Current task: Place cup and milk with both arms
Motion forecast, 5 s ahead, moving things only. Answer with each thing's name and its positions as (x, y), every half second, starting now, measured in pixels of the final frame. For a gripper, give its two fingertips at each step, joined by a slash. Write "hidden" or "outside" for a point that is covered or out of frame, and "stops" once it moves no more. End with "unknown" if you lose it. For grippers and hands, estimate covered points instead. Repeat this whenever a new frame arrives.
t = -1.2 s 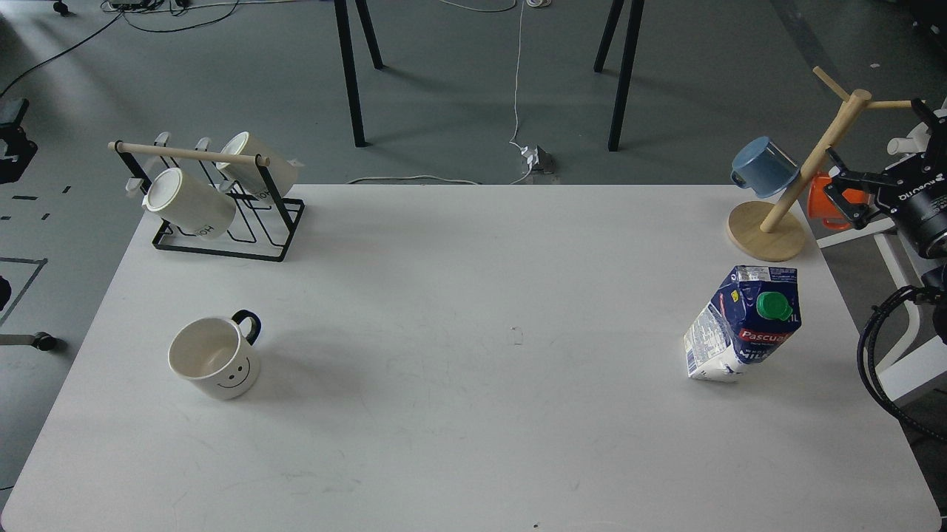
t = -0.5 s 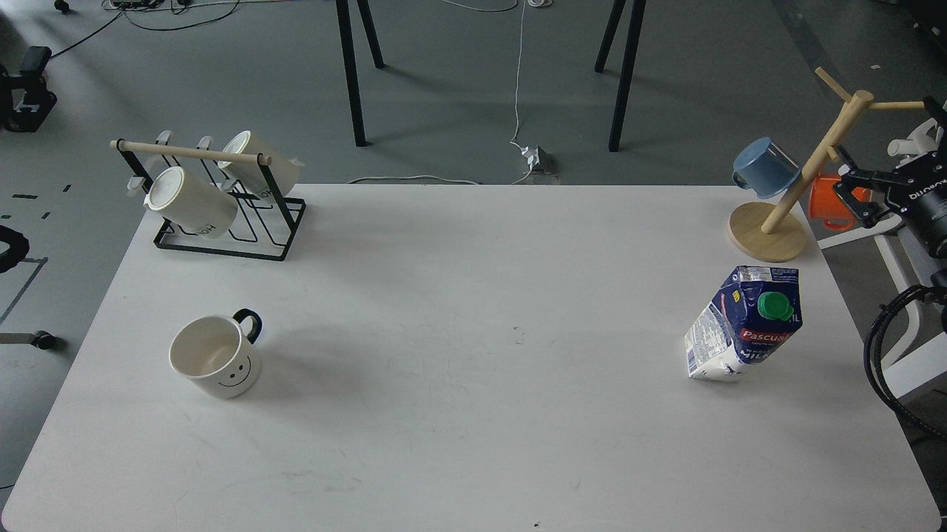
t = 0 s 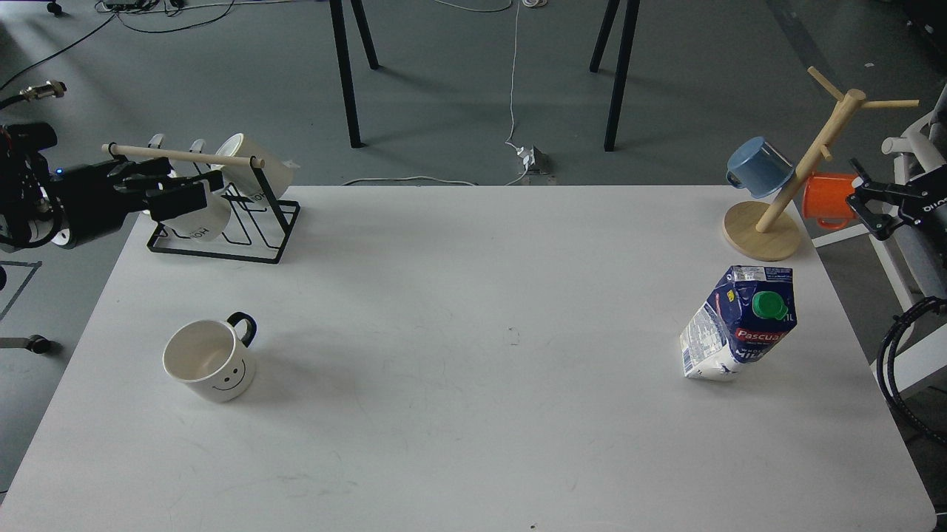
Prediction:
white smiley mug with black handle: (215, 358) (215, 358) (215, 360) (214, 361) (231, 346) (282, 340) (346, 350) (410, 360) (425, 362) stops
robot's left gripper: (207, 234)/(159, 199) (156, 348)/(118, 302) (202, 392)/(168, 349) (192, 385)/(184, 375) (195, 373)/(194, 373) (315, 351)/(315, 350) (389, 378)/(384, 367) (428, 377)/(401, 341) (281, 82)/(302, 137) (224, 67)/(256, 126) (228, 75)/(257, 133)
robot's right gripper: (939, 126)/(859, 167) (935, 145)/(857, 184) (937, 155)/(859, 193) outside/(872, 207) outside/(874, 219) outside/(888, 237) outside/(893, 255) outside/(889, 258) outside/(904, 334) (794, 388)/(735, 408) (770, 365)/(712, 386)

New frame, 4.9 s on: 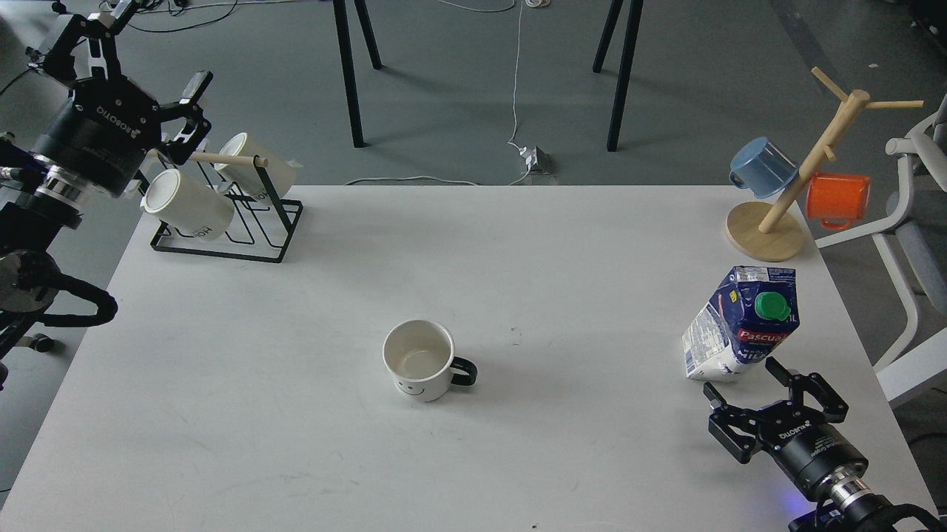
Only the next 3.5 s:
blue and white milk carton with green cap: (741, 322) (738, 322) (710, 314) (617, 297) (487, 332) (493, 351) stops
robot's left gripper: (228, 73)/(257, 132) (230, 79)/(257, 137) (237, 86)/(261, 142) (241, 94)/(262, 149) (241, 94)/(263, 150) (242, 96)/(263, 152) (240, 96)/(261, 152) (232, 112)/(254, 167)
robot's right gripper: (769, 369)/(711, 390) (770, 341)/(712, 358) (737, 343)/(709, 351) (619, 309)/(595, 322) (507, 357)/(485, 376) (542, 361)/(495, 400) (596, 376)/(550, 421) (843, 246)/(771, 282)

